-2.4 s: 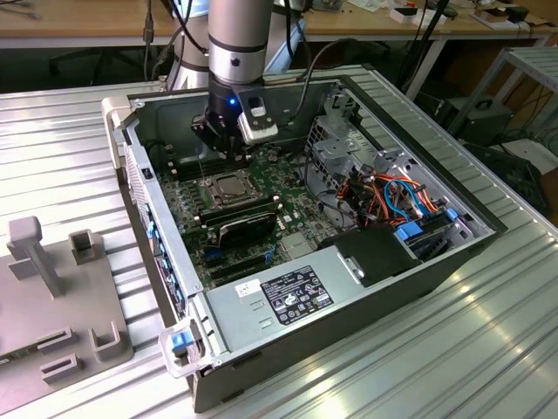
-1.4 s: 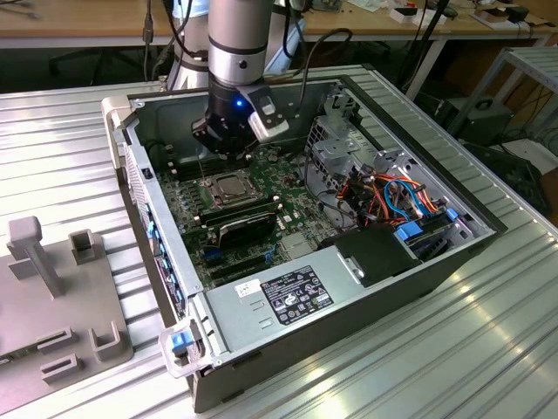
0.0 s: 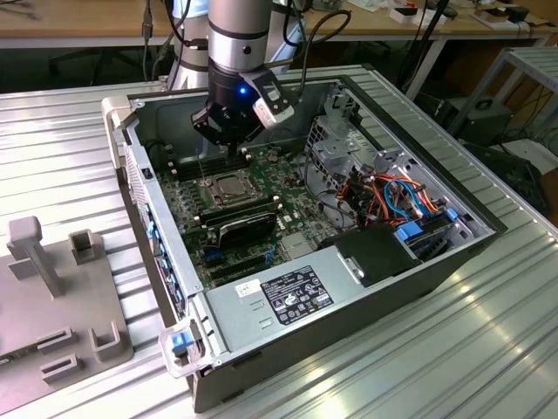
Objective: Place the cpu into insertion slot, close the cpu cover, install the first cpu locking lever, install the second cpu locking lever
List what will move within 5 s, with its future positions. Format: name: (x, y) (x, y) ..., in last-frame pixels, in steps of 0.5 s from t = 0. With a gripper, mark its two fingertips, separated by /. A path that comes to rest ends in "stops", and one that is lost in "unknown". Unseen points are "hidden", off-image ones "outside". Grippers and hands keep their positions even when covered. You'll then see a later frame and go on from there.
gripper: (231, 157)/(231, 157) (231, 157)/(231, 157) (231, 157)/(231, 157) (231, 157)/(231, 157) (231, 157)/(231, 157) (231, 157)/(230, 157) (231, 157)/(231, 157) (232, 159)/(231, 159) (229, 160)/(228, 160) (221, 162)/(221, 162) (213, 164)/(213, 164)

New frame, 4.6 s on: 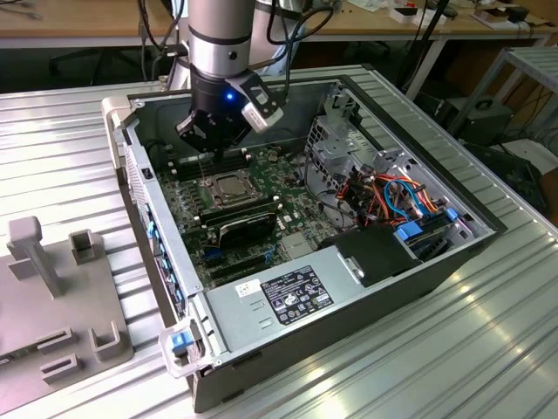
gripper: (219, 163)/(218, 163) (212, 164)/(212, 164) (207, 165)/(207, 165) (206, 164)/(206, 164) (203, 165)/(202, 165) (199, 164)/(199, 164) (197, 160)/(197, 160) (197, 160)/(196, 160) (198, 160)/(198, 160) (202, 158)/(202, 158) (204, 158)/(203, 158)

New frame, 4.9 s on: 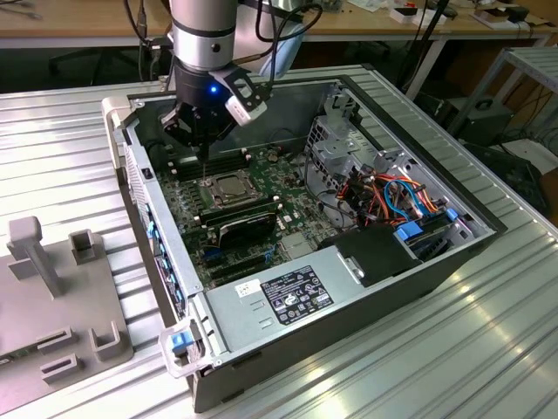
metal cpu locking lever: (204, 168) (208, 167) (216, 167) stops
gripper: (204, 158)/(203, 158) (206, 158)/(205, 158) (209, 157)/(209, 157) (209, 157)/(209, 157) (211, 157)/(211, 157) (212, 157)/(211, 157) (212, 157)/(211, 157) (211, 157)/(211, 157) (216, 159)/(216, 159) (221, 159)/(220, 159) (222, 159)/(222, 159)

